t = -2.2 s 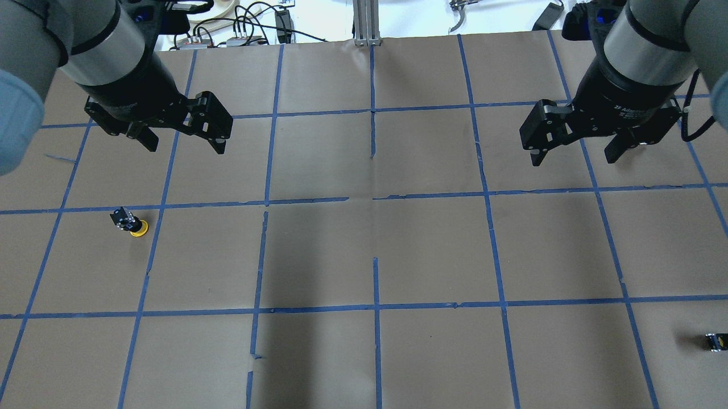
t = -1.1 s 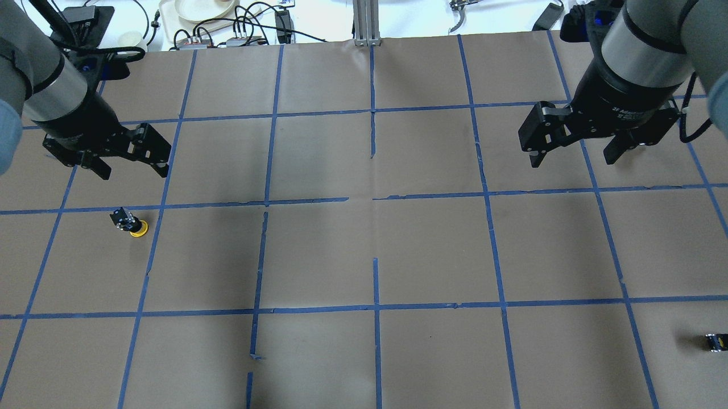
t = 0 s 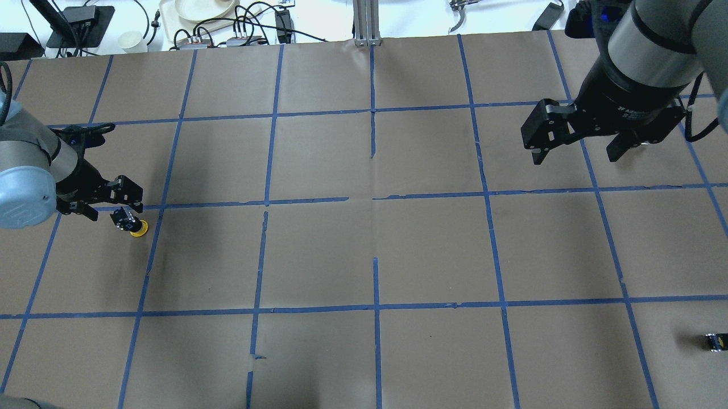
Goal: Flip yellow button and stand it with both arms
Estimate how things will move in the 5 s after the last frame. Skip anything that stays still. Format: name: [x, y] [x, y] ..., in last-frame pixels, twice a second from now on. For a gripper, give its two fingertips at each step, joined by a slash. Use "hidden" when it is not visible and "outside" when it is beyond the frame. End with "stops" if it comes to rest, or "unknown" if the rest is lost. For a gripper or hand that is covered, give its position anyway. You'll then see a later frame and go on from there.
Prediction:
yellow push button: [130, 223] [130, 223] [131, 219] [161, 214] [234, 199] [319, 174] [373, 141] [401, 116] [433, 107] [444, 105] [445, 105]
robot's left gripper: [98, 216]/[139, 208] [106, 223]/[142, 212] [117, 219]/[134, 213] [140, 212]/[153, 206] [216, 206]/[223, 194] [309, 181]/[310, 165] [365, 156]/[361, 136] [395, 124]/[390, 101] [424, 123]/[419, 98] stops
robot's right gripper: [542, 157]/[616, 154] [541, 159]/[615, 155] [544, 165]/[618, 161] [545, 163]/[619, 160] [543, 164]/[617, 161] [526, 158]/[597, 169] [486, 123]/[540, 163] [477, 84]/[517, 140] [463, 64]/[494, 130] [460, 66]/[488, 131] [458, 86]/[475, 125]

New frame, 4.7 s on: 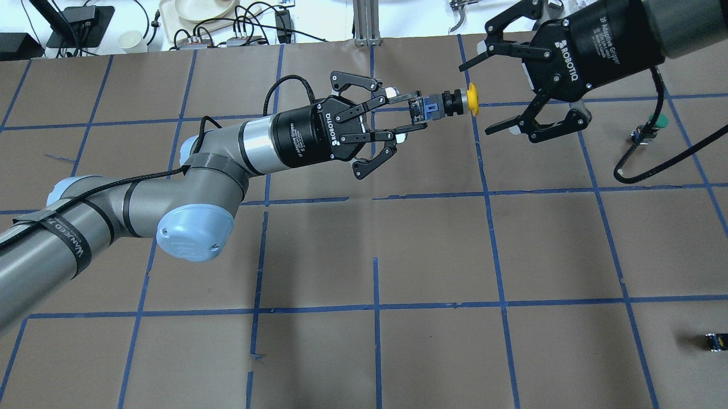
yellow push button: [445, 105] [444, 104] [442, 102] [464, 99] [515, 107] [570, 158] [619, 200] [650, 203] [669, 206] [679, 208] [680, 211]
robot's left gripper: [427, 122]/[422, 96] [427, 119]/[422, 93] [426, 136]/[419, 84] [417, 124]/[420, 50] [393, 103]/[411, 34] [350, 124]/[382, 75] [258, 144]/[307, 125] [179, 145]/[236, 142] [162, 134]/[221, 131] [161, 128]/[222, 125] [161, 126]/[222, 124]
robot's right gripper: [459, 71]/[486, 132] [459, 91]/[472, 121] [456, 89]/[468, 118] [478, 82]/[490, 111] [542, 91]/[557, 115] [590, 151]/[613, 158] [638, 176]/[657, 169] [675, 183]/[689, 169] [700, 192]/[709, 174] [716, 195]/[723, 177] [715, 194]/[721, 176]

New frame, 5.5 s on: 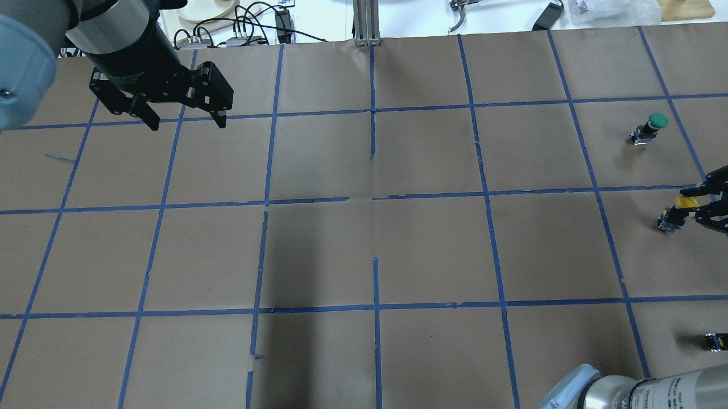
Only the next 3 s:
robot's right gripper: [711, 200]/[717, 181] [714, 212]/[727, 174] [722, 192]/outside [697, 167]/outside [639, 142]/[698, 139] [559, 150]/[627, 162] [540, 162]/[614, 175]

